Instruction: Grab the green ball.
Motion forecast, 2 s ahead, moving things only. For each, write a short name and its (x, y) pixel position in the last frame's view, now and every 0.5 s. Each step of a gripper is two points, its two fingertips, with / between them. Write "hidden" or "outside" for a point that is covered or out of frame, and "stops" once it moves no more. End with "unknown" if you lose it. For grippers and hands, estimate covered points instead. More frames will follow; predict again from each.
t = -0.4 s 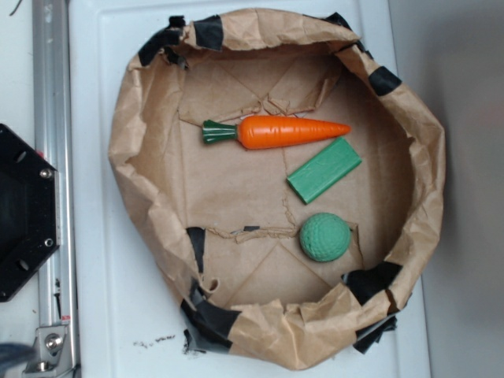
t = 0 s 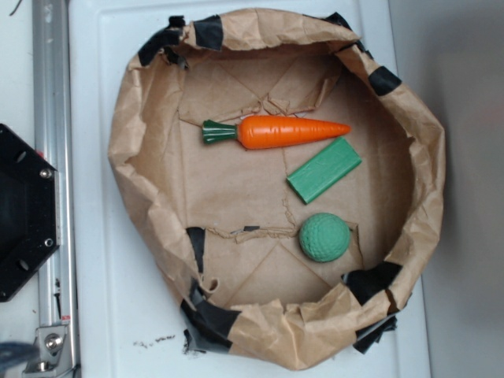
black robot gripper: outside (191, 103)/(164, 241) (329, 126)/(296, 217) (332, 193)/(301, 254) (329, 212)/(304, 257)

